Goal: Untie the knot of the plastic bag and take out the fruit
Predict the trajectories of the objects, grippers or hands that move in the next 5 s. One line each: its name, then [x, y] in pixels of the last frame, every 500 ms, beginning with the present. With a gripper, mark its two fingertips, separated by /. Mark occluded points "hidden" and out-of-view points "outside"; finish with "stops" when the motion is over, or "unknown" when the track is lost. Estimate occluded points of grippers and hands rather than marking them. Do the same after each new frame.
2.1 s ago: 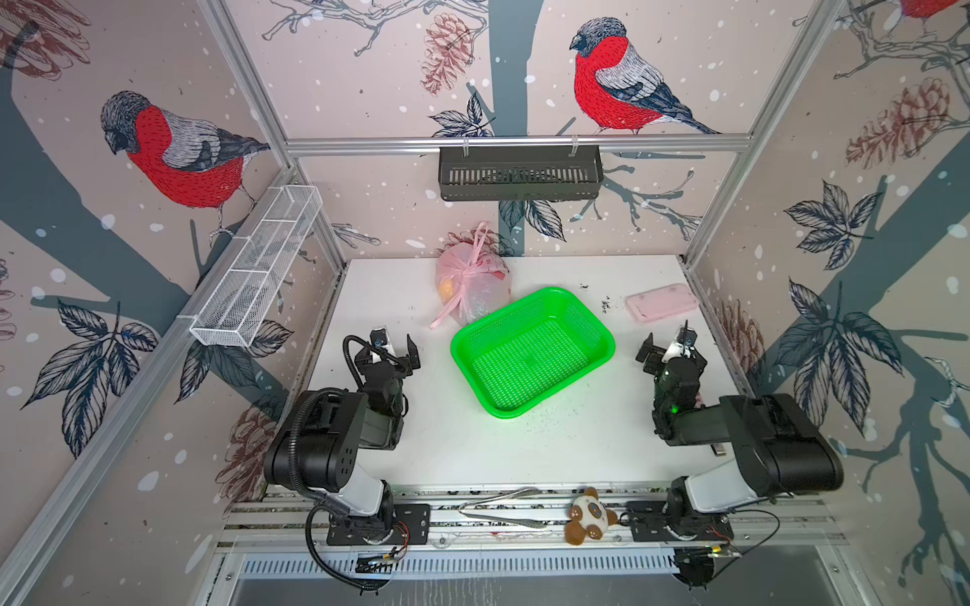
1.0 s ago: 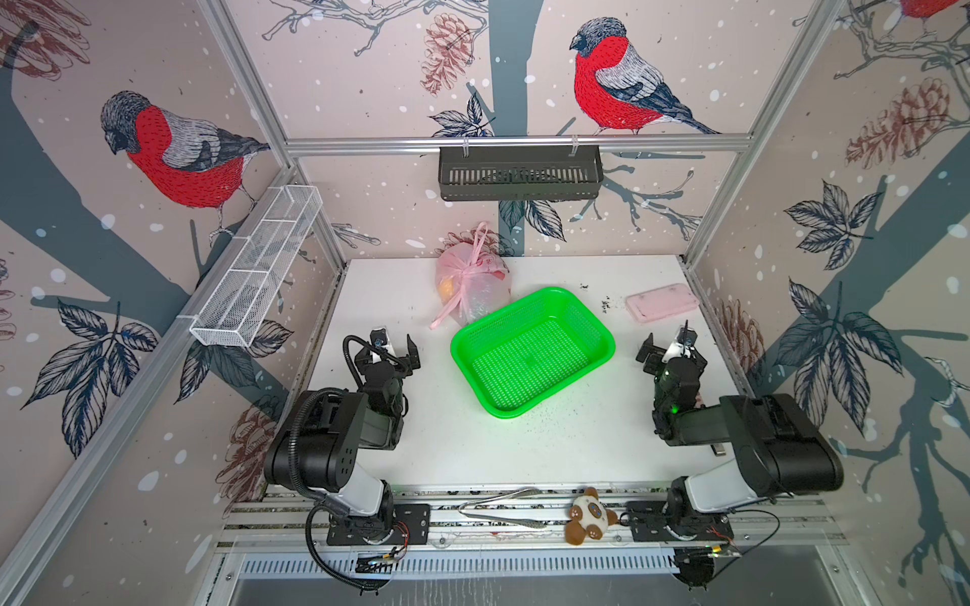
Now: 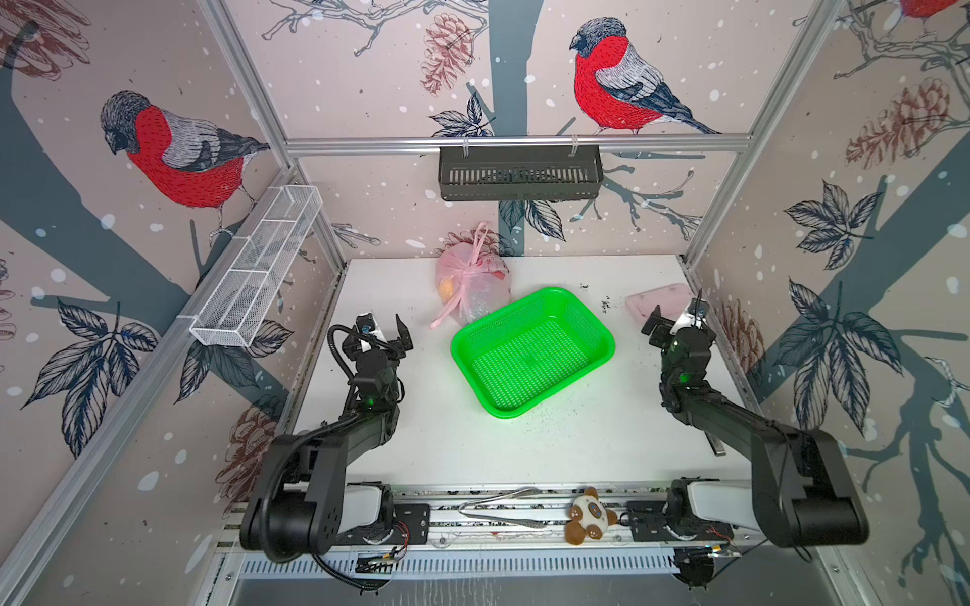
green plastic basket: [532, 351] [532, 351] [532, 351] [531, 351] [528, 350] [535, 362] [568, 356] [583, 361] [589, 367] stops
left gripper: [362, 317]/[397, 314] [364, 289]/[397, 286] [382, 289]/[412, 285] [385, 295]/[412, 291] [386, 297]/[412, 292] [388, 297]/[413, 293] [394, 298]/[419, 294] [406, 299]/[428, 295] [417, 299]/[435, 294] [427, 292]/[442, 286] [446, 281]/[455, 270]
right gripper: [658, 306]/[699, 292] [641, 317]/[667, 321] [579, 359]/[591, 373] [557, 365]/[568, 378] [558, 370]/[567, 379] [582, 360]/[590, 366] [610, 344]/[618, 348] [616, 342]/[623, 345] [619, 344]/[627, 347] [624, 339]/[630, 346] [633, 323]/[637, 339]

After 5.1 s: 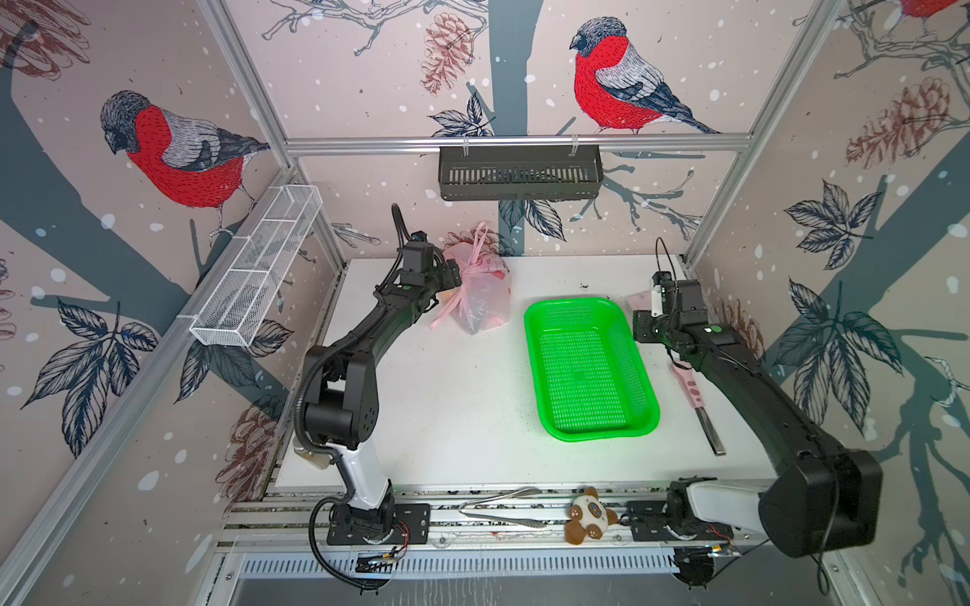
pink plastic bag: [473, 286] [473, 286] [473, 286] [467, 315] [464, 352] [469, 364] stops
yellow-orange fruit: [447, 288] hidden hidden hidden hidden hidden hidden [440, 376] stops
left gripper: [450, 279]/[458, 267] [474, 285]/[482, 273] [470, 294]/[479, 287] [464, 322]/[473, 317] [463, 360]/[470, 354] [464, 364]/[471, 357] [447, 358]/[452, 347] [439, 345]/[440, 330] [449, 334]/[449, 320] [453, 332]/[453, 323] [444, 337]/[444, 330]
right gripper: [635, 320]/[638, 338] [637, 315]/[640, 335] [635, 315]/[638, 336] [621, 319]/[626, 341] [601, 325]/[609, 348] [557, 347]/[569, 372] [505, 370]/[518, 395] [471, 373]/[482, 398] [461, 369]/[471, 391] [463, 369]/[470, 385] [470, 369]/[476, 379]

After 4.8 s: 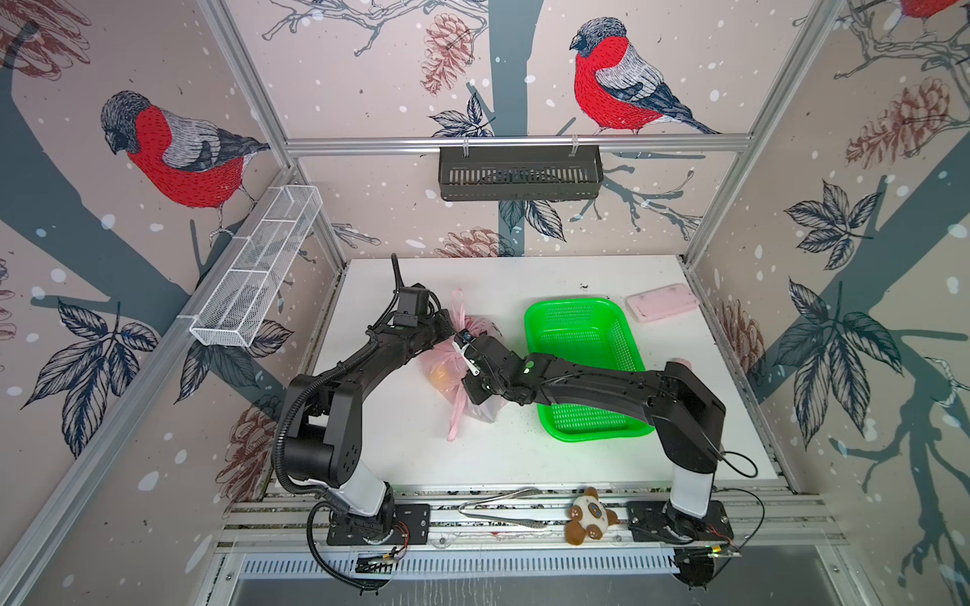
left gripper: [452, 333]/[452, 326] [431, 342]/[432, 335] [411, 351]/[413, 345] [404, 354]/[405, 348] [406, 353]/[406, 347] [406, 353]/[406, 347] [405, 353]/[406, 344] [417, 348]/[416, 329] [441, 357]/[439, 333] [458, 366]/[459, 343] [460, 362]/[462, 344]
right gripper: [464, 371]/[470, 382] [480, 365]/[485, 375] [495, 360]/[500, 368] [483, 359]/[491, 371] [457, 358]/[467, 375] [475, 355]/[483, 367] [518, 352]/[524, 365] [522, 344]/[530, 371] [538, 334]/[546, 365] [553, 331]/[563, 365] [552, 332]/[563, 366]

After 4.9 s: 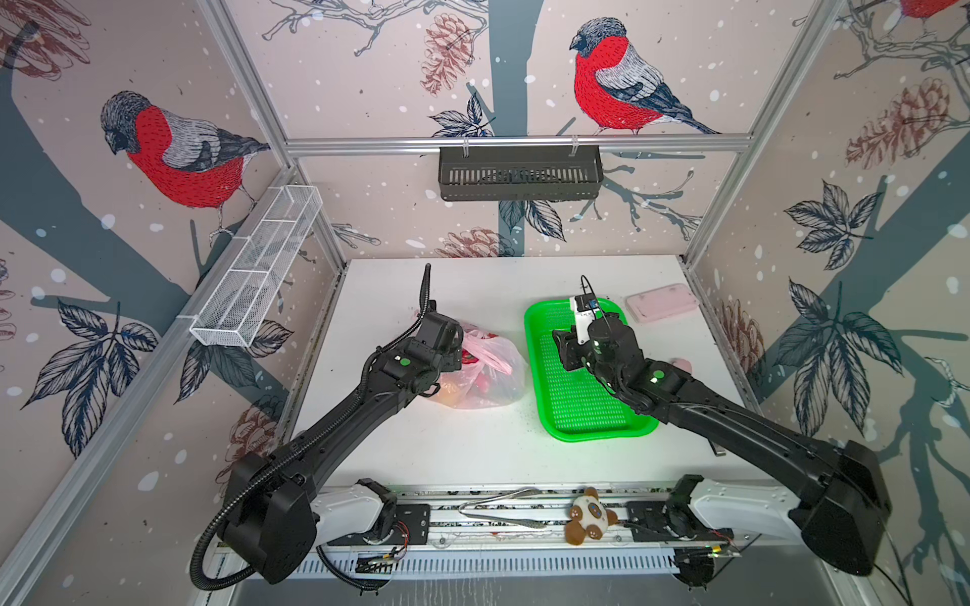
left gripper: [459, 364]/[461, 344] [462, 356]/[467, 342] [459, 350]/[464, 342] [446, 362]/[450, 358] [441, 367]/[446, 362] [440, 371]/[444, 367] [444, 366]/[444, 356] [453, 365]/[451, 348] [465, 365]/[464, 342] [473, 356]/[474, 336] [467, 323]/[470, 315]
right gripper: [553, 333]/[564, 367] [549, 329]/[559, 362] [532, 333]/[544, 367] [488, 339]/[500, 367] [465, 355]/[477, 379] [452, 347]/[461, 361] [476, 349]/[483, 360] [493, 349]/[497, 358] stops

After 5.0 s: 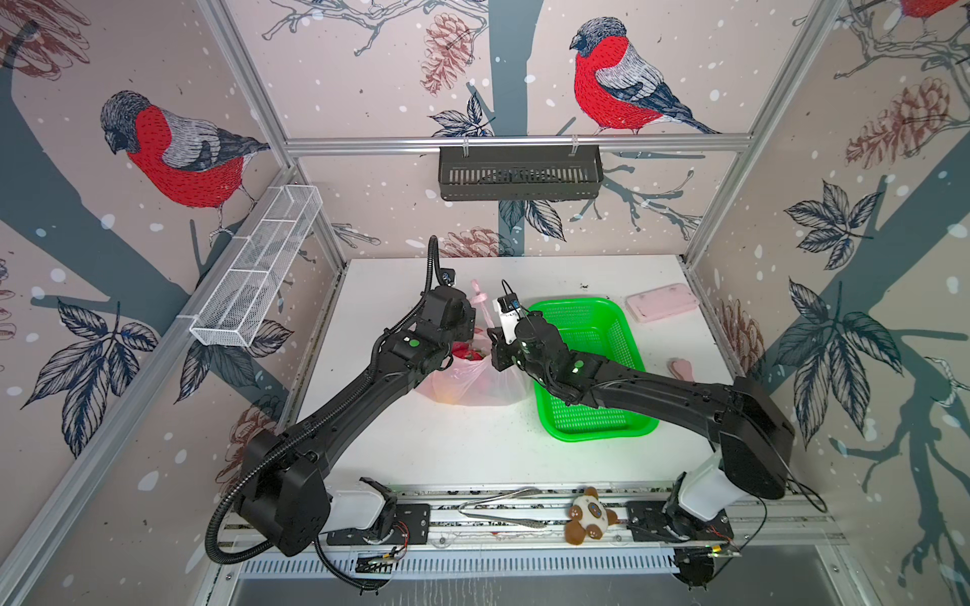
left gripper: [467, 323]/[470, 315] [447, 308]/[452, 301] [424, 316]/[428, 310] [419, 322]/[422, 315] [415, 328]/[417, 321] [414, 343]/[414, 335] [415, 352]/[415, 345] [416, 361]/[415, 354] [413, 370]/[412, 363] [409, 379]/[408, 373] [408, 385]/[406, 379]
right gripper: [493, 344]/[496, 353] [491, 342]/[494, 351] [484, 328]/[487, 337] [482, 327]/[488, 341] [481, 326]/[490, 345] [472, 341]/[483, 367] [451, 351]/[461, 376] [450, 377]/[460, 402] [454, 394]/[464, 418] [447, 383]/[458, 408] [440, 372]/[451, 396]

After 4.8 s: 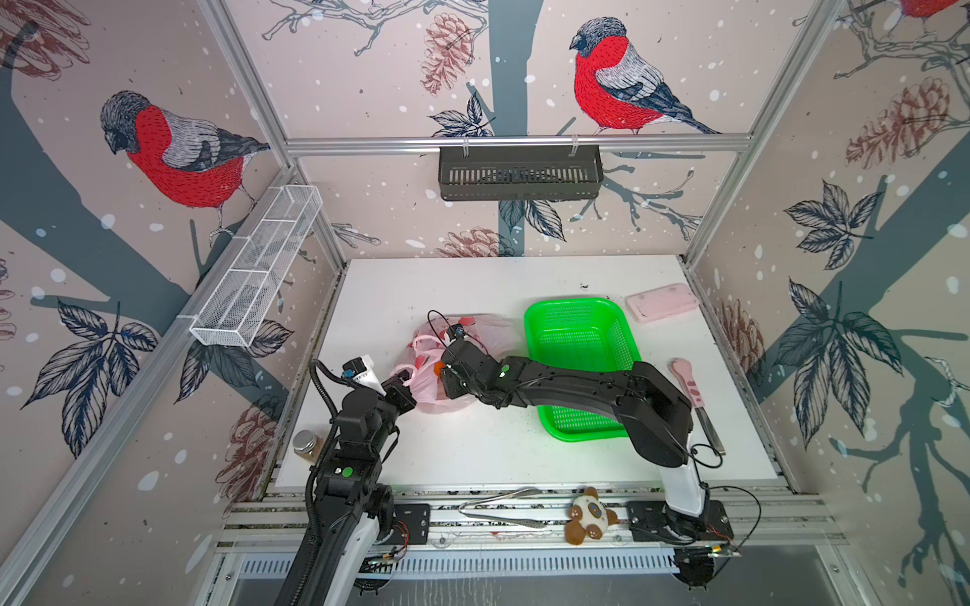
yellow-orange fruit: hidden hidden hidden hidden hidden hidden [450, 371] [487, 357] [547, 333] [574, 326] hidden
left gripper: [408, 385]/[406, 379] [408, 386]/[406, 380] [409, 388]/[408, 382] [411, 389]/[409, 383] [411, 389]/[409, 383] [411, 387]/[409, 381] [409, 382]/[408, 376] [409, 378]/[408, 371] [408, 371]/[406, 365] [403, 365]/[402, 359] [400, 363]/[399, 357]
right gripper: [441, 371]/[452, 395] [439, 374]/[449, 397] [440, 374]/[449, 397] [441, 373]/[450, 396] [441, 371]/[450, 394] [442, 369]/[451, 392] [445, 367]/[453, 390] [482, 354]/[490, 378] [541, 332]/[552, 351] [565, 327]/[579, 342] [555, 331]/[568, 348]

